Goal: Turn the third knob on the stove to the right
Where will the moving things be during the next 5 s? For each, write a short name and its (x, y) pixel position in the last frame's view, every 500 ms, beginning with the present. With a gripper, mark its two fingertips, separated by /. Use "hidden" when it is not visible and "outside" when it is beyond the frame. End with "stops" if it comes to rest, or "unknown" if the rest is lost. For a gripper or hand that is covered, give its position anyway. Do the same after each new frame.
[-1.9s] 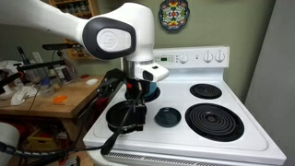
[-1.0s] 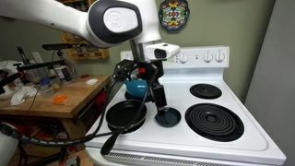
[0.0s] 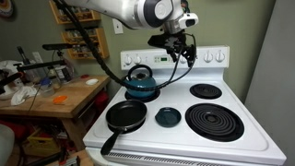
gripper: (190, 66)/(176, 62) (192, 61)/(178, 57) (190, 57)/(175, 54) (191, 58)/(177, 55) (192, 58)/(177, 55) (190, 58)/(177, 56) (189, 61)/(176, 58) (189, 60)/(177, 57) (186, 60)/(178, 58) (185, 60)/(182, 60) (185, 60)/(182, 60)

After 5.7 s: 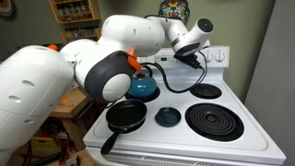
gripper: (184, 60)/(182, 59) (184, 60)/(182, 59) (184, 60)/(182, 59) (183, 60)/(182, 59) (183, 60)/(182, 59) (185, 59)/(183, 56) (188, 59)/(181, 50) (185, 59)/(178, 50) (182, 56)/(173, 49) (182, 52)/(172, 48) (180, 44)/(170, 43)

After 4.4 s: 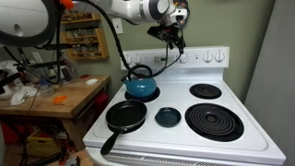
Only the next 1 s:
gripper: (182, 54)/(173, 49) (180, 46)/(170, 44) (178, 41)/(170, 39)

